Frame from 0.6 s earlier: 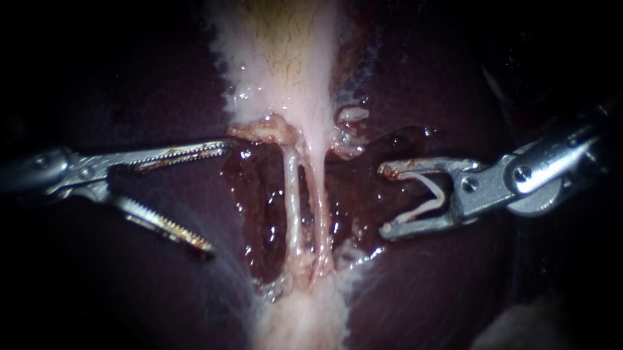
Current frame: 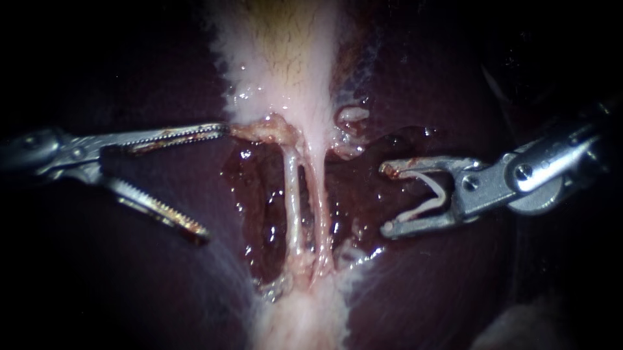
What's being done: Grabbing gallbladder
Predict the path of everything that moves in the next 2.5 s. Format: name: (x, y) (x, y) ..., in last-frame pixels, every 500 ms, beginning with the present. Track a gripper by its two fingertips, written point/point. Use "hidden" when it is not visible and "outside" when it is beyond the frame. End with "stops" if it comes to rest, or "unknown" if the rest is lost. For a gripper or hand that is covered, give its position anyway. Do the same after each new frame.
left gripper: (227, 127)/(207, 239) (254, 100)/(242, 191) (274, 82)/(269, 151) (266, 96)/(262, 142) (258, 110)/(255, 134) (253, 119)/(251, 128)

